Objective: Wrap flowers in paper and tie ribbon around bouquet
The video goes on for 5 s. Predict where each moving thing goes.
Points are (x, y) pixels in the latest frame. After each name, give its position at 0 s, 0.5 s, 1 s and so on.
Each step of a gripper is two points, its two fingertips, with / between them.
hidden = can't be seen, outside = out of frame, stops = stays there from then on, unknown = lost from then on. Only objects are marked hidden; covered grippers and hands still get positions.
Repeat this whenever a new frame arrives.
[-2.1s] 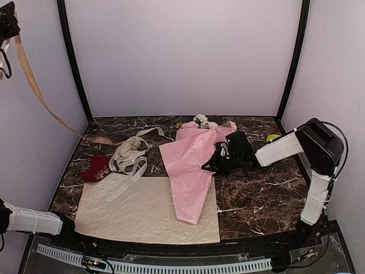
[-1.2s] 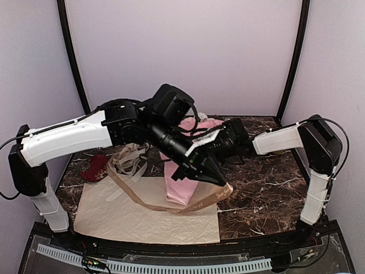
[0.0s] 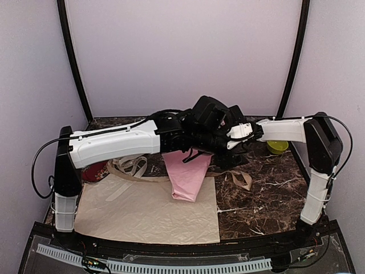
pink-wrapped flower bouquet: (190, 151) (191, 160) (191, 161) (191, 162) (191, 162) (191, 162) (191, 162) (191, 162) (192, 163) (194, 165) (197, 166)
tan ribbon: (176, 179) (173, 179) (173, 179) (173, 179) (173, 179) (173, 179) (173, 179) (172, 179) (169, 175) (169, 164) (176, 152)
robot's left gripper: (242, 143)/(247, 162) (141, 109)/(154, 114) (115, 145)/(120, 145) (115, 151)/(120, 152) (121, 155)/(121, 155) (111, 148)/(114, 148) (109, 151)/(116, 152) (112, 154)/(112, 154) (106, 136)/(106, 136) (149, 100)/(149, 100) (171, 92)/(171, 92)
robot's right gripper: (199, 152)/(199, 152) (202, 161)/(202, 162) (202, 165)/(202, 165) (202, 165)/(202, 165) (202, 166)/(202, 166) (202, 166)/(202, 166) (202, 166)/(203, 167) (202, 167)/(202, 167) (202, 167)/(203, 167) (203, 171)/(204, 171) (204, 173)/(204, 174)

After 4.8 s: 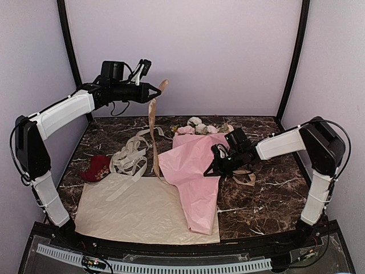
tan ribbon: (172, 154) (185, 148) (198, 170) (198, 172) (198, 172) (198, 172) (198, 172) (199, 172) (194, 166) (187, 167) (187, 166)
robot's left gripper: (161, 93)/(161, 93) (191, 99)/(191, 99) (206, 141)/(206, 142) (196, 164)/(197, 164) (196, 164)/(196, 164) (196, 167)/(196, 167) (195, 167)/(195, 167) (195, 167)/(195, 167) (195, 166)/(195, 166) (187, 160)/(187, 160) (189, 144)/(189, 144)
robot's right gripper: (205, 175)/(205, 175) (203, 172)/(203, 173) (202, 173)/(203, 174) (204, 170)/(209, 173) (223, 175)/(237, 176) (234, 184)/(241, 182) (240, 164)/(254, 163) (252, 175)/(252, 175) (218, 125)/(218, 125) (186, 147)/(186, 147) (180, 158)/(181, 158)

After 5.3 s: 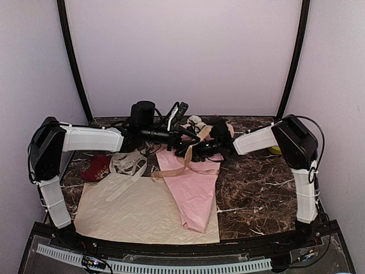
robot's left gripper: (198, 140)/(198, 140) (195, 138)/(196, 138) (194, 149)/(194, 149) (194, 150)/(194, 150) (187, 150)/(191, 163) (191, 159)/(192, 174) (192, 155)/(194, 171) (192, 161)/(192, 162) (192, 156)/(192, 157) (192, 153)/(192, 154) (186, 151)/(186, 151)
robot's right gripper: (176, 154)/(179, 156) (190, 139)/(194, 144) (197, 128)/(206, 138) (196, 141)/(196, 141) (201, 139)/(202, 139) (203, 140)/(203, 141) (205, 147)/(205, 147) (204, 152)/(204, 152) (204, 160)/(205, 160) (201, 165)/(201, 165) (200, 177)/(202, 178)

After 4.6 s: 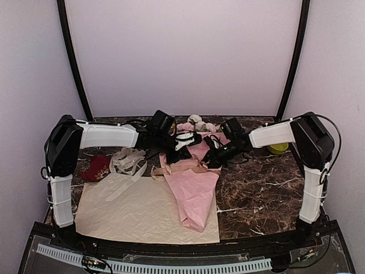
tan ribbon: (185, 168) (187, 172) (187, 172) (187, 172) (186, 172) (186, 171) (185, 171) (185, 171) (183, 170) (195, 166) (205, 164)
robot's left gripper: (190, 156)/(190, 156) (185, 151)/(186, 151) (184, 157)/(184, 157) (184, 157)/(184, 158) (184, 159)/(184, 159) (184, 159)/(184, 159) (184, 159)/(184, 160) (184, 160)/(184, 161) (181, 160)/(181, 160) (174, 157)/(174, 157) (159, 157)/(159, 158)
robot's right gripper: (199, 167)/(199, 167) (201, 180)/(206, 182) (207, 170)/(212, 171) (207, 167)/(209, 167) (206, 178)/(208, 178) (201, 173)/(206, 173) (195, 175)/(201, 174) (196, 175)/(199, 175) (203, 175)/(203, 175) (238, 160)/(239, 160) (269, 158)/(269, 158)

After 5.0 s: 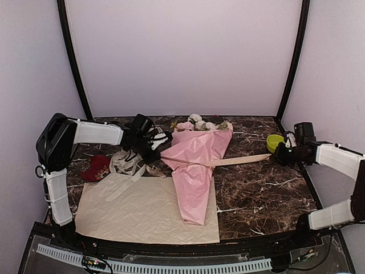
tan ribbon: (205, 164) (199, 163) (193, 163) stops
robot's left gripper: (159, 158)/(159, 158) (164, 152)/(168, 159) (206, 128)/(210, 145) (218, 143)/(218, 144) (218, 142)/(218, 142) (217, 144)/(217, 144) (217, 145)/(217, 145) (206, 148)/(210, 160) (148, 155)/(154, 164) (152, 160)/(157, 170) (158, 159)/(161, 167)
robot's right gripper: (271, 157)/(271, 157) (242, 131)/(242, 131) (221, 121)/(222, 121) (219, 120)/(221, 121) (213, 141)/(217, 144) (210, 132)/(216, 136) (207, 134)/(212, 138) (209, 135)/(209, 135) (209, 138)/(210, 138) stops

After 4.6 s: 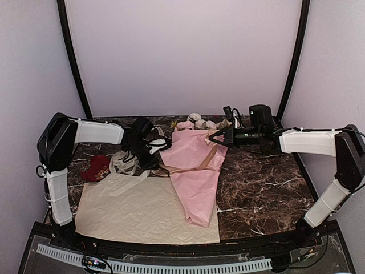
pink-wrapped flower bouquet: (196, 162) (196, 162) (197, 162) (197, 162) (197, 162) (199, 158) (206, 144) (202, 162) stops
tan ribbon: (192, 163) (192, 162) (191, 161) (191, 159) (191, 156) (194, 154) (203, 156) (199, 175) (194, 170) (199, 164) (205, 168)
robot's left gripper: (154, 161)/(158, 168) (158, 160)/(160, 166) (155, 167)/(155, 168) (160, 157)/(160, 158) (170, 146)/(170, 146) (179, 143)/(179, 143) (114, 161)/(114, 161) (112, 170)/(113, 170) (140, 133)/(140, 133) (180, 138)/(180, 138) (191, 136)/(191, 136)
robot's right gripper: (209, 139)/(210, 139) (209, 139)/(209, 139) (214, 138)/(214, 138) (216, 128)/(217, 128) (206, 123)/(206, 123) (197, 121)/(197, 121) (296, 164)/(296, 164) (293, 173)/(293, 173) (264, 140)/(264, 140) (233, 139)/(234, 139) (230, 142)/(246, 143)

